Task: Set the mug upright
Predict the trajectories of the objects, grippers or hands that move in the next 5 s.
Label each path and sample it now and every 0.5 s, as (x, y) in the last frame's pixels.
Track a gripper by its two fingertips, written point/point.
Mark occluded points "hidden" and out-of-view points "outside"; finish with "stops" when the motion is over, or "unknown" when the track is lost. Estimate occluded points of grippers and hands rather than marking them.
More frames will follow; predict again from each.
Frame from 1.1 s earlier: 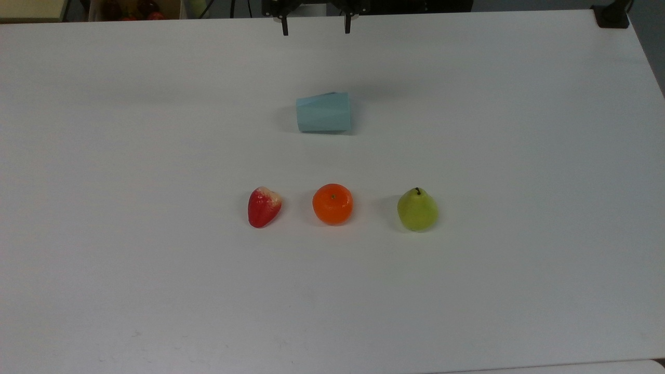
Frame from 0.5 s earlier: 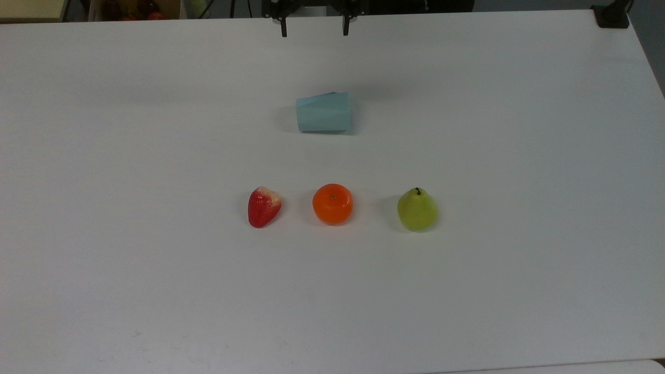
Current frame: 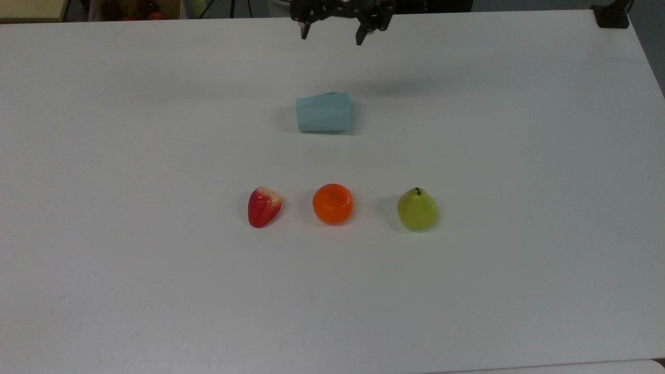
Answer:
light blue faceted mug: (324, 112) (324, 112) (324, 112) (324, 112) (321, 107) (321, 92) (352, 97) (380, 113) stops
gripper: (306, 36)/(355, 42) (332, 48)/(371, 61) (342, 74)/(371, 93) (322, 88)/(340, 107) (313, 93)/(317, 98) (304, 78)/(307, 80) (339, 92)/(342, 93) (360, 112)/(364, 112) (361, 122)/(366, 121) (346, 121)/(377, 117) (309, 83)/(358, 81)

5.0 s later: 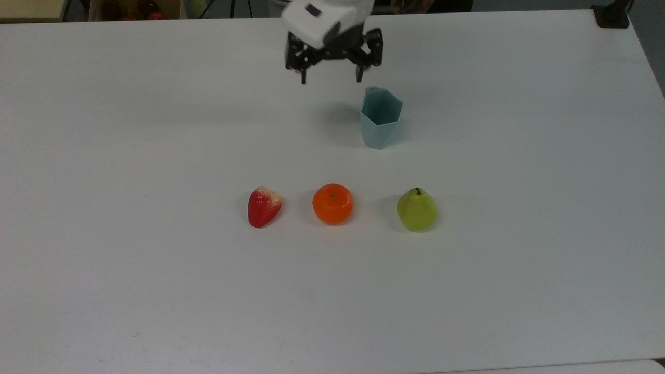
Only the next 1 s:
gripper: (306, 79)/(355, 78) (272, 38)/(326, 41) (264, 24)/(318, 28)

